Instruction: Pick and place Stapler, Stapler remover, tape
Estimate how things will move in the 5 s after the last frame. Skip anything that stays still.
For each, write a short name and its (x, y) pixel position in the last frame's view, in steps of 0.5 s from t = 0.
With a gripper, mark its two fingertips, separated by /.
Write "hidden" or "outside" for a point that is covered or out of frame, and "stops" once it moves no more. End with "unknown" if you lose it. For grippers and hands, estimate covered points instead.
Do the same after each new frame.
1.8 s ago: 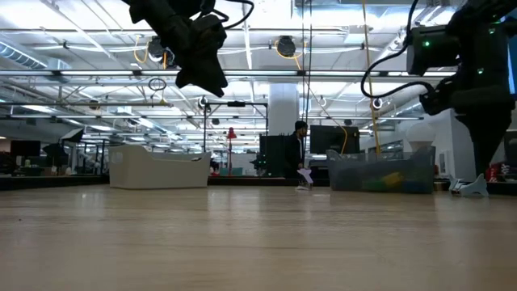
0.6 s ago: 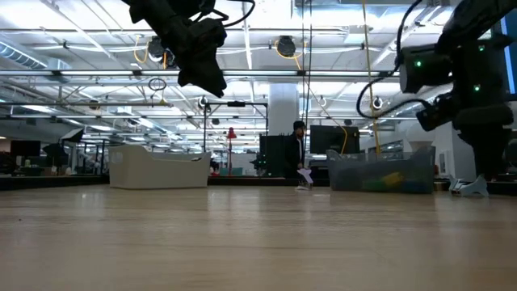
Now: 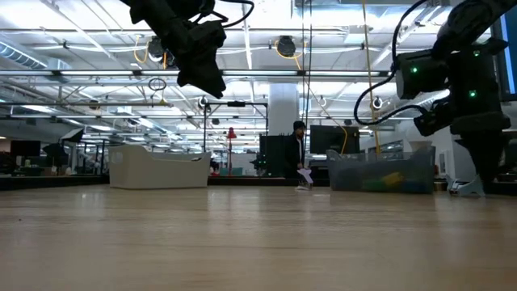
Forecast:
light blue staple remover: (468, 187) (456, 187) (453, 187) (450, 187) (449, 187) (449, 187) (450, 185) (456, 178) (473, 168) (396, 130) (320, 92)
robot's left gripper: (223, 96)/(226, 91) (222, 97)/(226, 92) (222, 97)/(226, 92) (222, 97)/(226, 92) (222, 97)/(226, 92) (222, 97)/(226, 92) (222, 97)/(226, 92) (222, 97)/(226, 92) (222, 97)/(226, 92) (227, 90)/(230, 83) (263, 40)/(263, 31)
robot's right gripper: (493, 183)/(493, 181) (477, 179)/(479, 178) (475, 179)/(475, 179) (475, 160)/(475, 160) (459, 154)/(460, 155) (465, 171)/(465, 171) (464, 184)/(463, 182) (480, 192)/(480, 191) (506, 179)/(506, 179) (400, 98)/(400, 98) (311, 85)/(311, 85)

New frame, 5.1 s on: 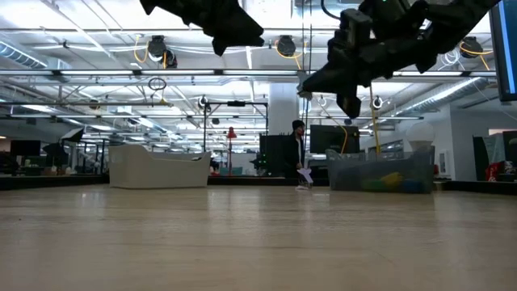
light blue staple remover: (305, 85) (287, 78) (276, 78) (266, 83) (255, 99) hidden hidden hidden hidden hidden hidden
robot's left gripper: (264, 41)/(264, 32) (272, 67)/(274, 61) (274, 65)/(278, 60) (274, 75)/(276, 72) (270, 82)/(270, 81) (196, 125)/(196, 125) (172, 165)/(172, 165) (172, 174)/(175, 175) (177, 153)/(181, 153) (206, 67)/(210, 63) (211, 59)/(214, 55)
robot's right gripper: (303, 87)/(303, 87) (284, 88)/(284, 88) (270, 85)/(270, 85) (266, 81)/(266, 81) (271, 88)/(272, 93) (301, 115)/(303, 127) (299, 114)/(301, 125) (293, 109)/(296, 120) (293, 114)/(297, 123) (297, 130)/(300, 131) (302, 150)/(298, 148)

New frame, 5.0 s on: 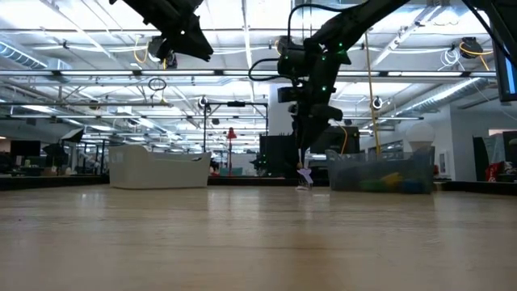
pink staple remover: (305, 179) (305, 179) (305, 179) (306, 179) (310, 181) (315, 184) (316, 184) (319, 184) (321, 184) stops
robot's left gripper: (211, 59)/(214, 55) (211, 59)/(215, 55) (211, 59)/(214, 55) (216, 71)/(220, 68) (219, 76)/(223, 72) (219, 76)/(223, 72) (221, 74)/(224, 70) stops
robot's right gripper: (302, 150)/(298, 148) (300, 168)/(294, 165) (303, 174)/(296, 171) (303, 173)/(299, 172) (298, 173)/(298, 173) (294, 166)/(294, 166) (305, 159)/(303, 158) (308, 174)/(305, 172) (311, 190)/(310, 188) (299, 172)/(298, 171) (311, 166)/(311, 165)

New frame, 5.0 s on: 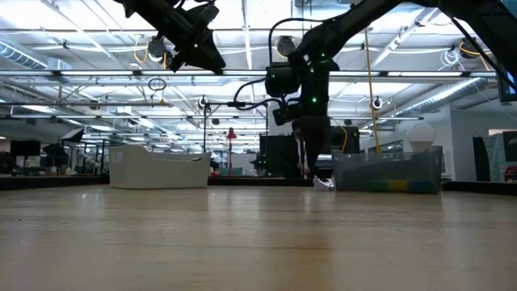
pink staple remover: (324, 184) (325, 184) (328, 184) (328, 184) (327, 183) (325, 181) (310, 160) (284, 107) (263, 52) (255, 30) (255, 30)
robot's left gripper: (223, 71)/(226, 67) (223, 71)/(226, 67) (223, 71)/(226, 67) (223, 71)/(226, 67) (223, 71)/(227, 67) (223, 71)/(227, 67) (223, 71)/(226, 67) (208, 86)/(211, 82) (238, 49)/(240, 43) (246, 30)/(246, 23) (249, 39)/(250, 31)
robot's right gripper: (311, 166)/(311, 165) (314, 182)/(314, 181) (308, 184)/(308, 184) (318, 172)/(318, 171) (321, 185)/(321, 183) (317, 184)/(317, 184) (295, 168)/(295, 169) (267, 88)/(267, 88) (247, 15)/(247, 15) stops

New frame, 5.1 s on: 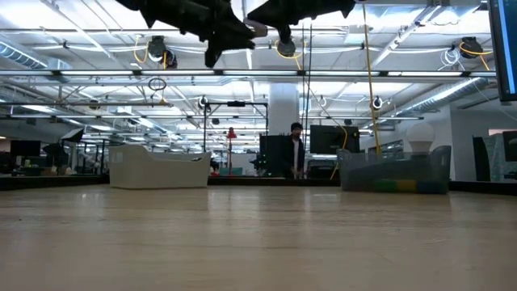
pink staple remover: (255, 30) (264, 47) (265, 49) (264, 49) (263, 49) (264, 51) (266, 54) (268, 56) (271, 59) (270, 57) (269, 52)
robot's left gripper: (254, 43)/(255, 36) (261, 47)/(262, 39) (261, 46)/(263, 39) (255, 61)/(257, 54) (257, 56)/(258, 48) (261, 62)/(263, 55) (262, 69)/(265, 62) (261, 72)/(263, 65) (266, 67)/(271, 47) (265, 68)/(270, 49) (270, 59)/(274, 39)
robot's right gripper: (248, 15)/(248, 15) (255, 36)/(255, 36) (254, 35)/(254, 35) (253, 32)/(253, 32) (253, 35)/(253, 35) (254, 37)/(254, 37) (257, 41)/(257, 41) (257, 42)/(257, 42) (260, 47)/(260, 47) (260, 46)/(260, 46) (258, 42)/(258, 42)

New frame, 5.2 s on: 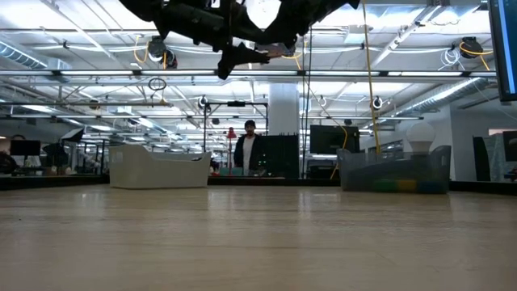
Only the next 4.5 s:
pink staple remover: (270, 51) (275, 49) (262, 65) (203, 118) (155, 137) hidden hidden hidden hidden hidden
robot's left gripper: (270, 57)/(273, 40) (271, 51)/(271, 47) (268, 57)/(268, 54) (195, 125)/(198, 124) (151, 138)/(154, 137) (154, 163)/(156, 163) (149, 168)/(151, 169) (145, 171)/(154, 173) (144, 171)/(157, 174) (143, 167)/(149, 171)
robot's right gripper: (258, 42)/(258, 42) (257, 41)/(257, 41) (258, 40)/(257, 46) (280, 56)/(280, 61) (286, 62)/(286, 67) stops

